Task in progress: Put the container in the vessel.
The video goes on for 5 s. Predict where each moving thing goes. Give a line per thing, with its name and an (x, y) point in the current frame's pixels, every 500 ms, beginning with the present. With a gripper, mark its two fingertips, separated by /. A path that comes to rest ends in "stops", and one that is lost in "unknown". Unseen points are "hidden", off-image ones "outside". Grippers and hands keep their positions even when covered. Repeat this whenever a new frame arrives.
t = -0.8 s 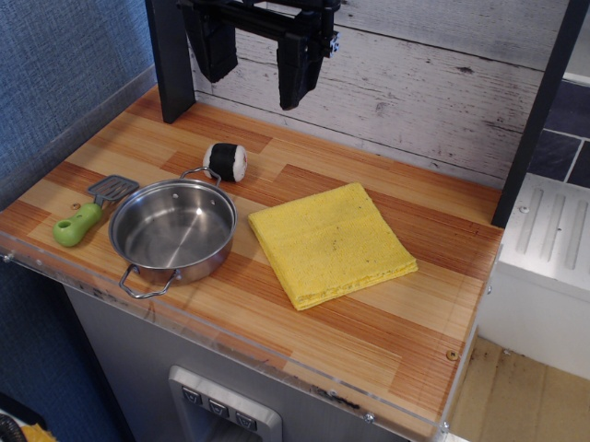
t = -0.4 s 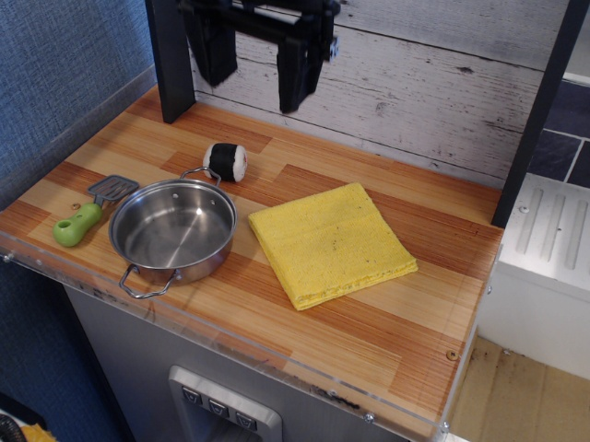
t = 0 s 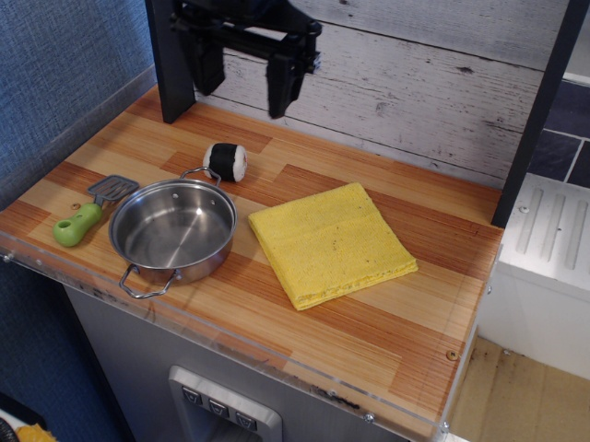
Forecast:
black and white toy sushi roll: (225, 162) (225, 162) (225, 162) (225, 162) (224, 162) (221, 156) (220, 124) (227, 96) (208, 135) (176, 177) (170, 217)
black robot gripper: (209, 91)/(278, 115) (205, 112)/(270, 135) (201, 134)/(262, 155) (196, 155)/(253, 175) (197, 163)/(242, 179) (197, 163)/(233, 174) (196, 133)/(234, 141) (203, 108)/(244, 117) (182, 146)/(227, 158) (149, 186)/(195, 200) (144, 226)/(188, 240)

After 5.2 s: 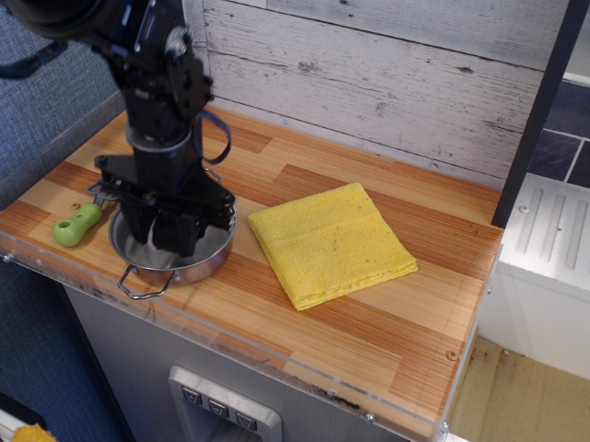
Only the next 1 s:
black and white toy sushi roll: (169, 232) (155, 246) (159, 246)
black robot gripper: (143, 241)/(186, 255) (118, 250)/(176, 266) (109, 236)/(178, 259)

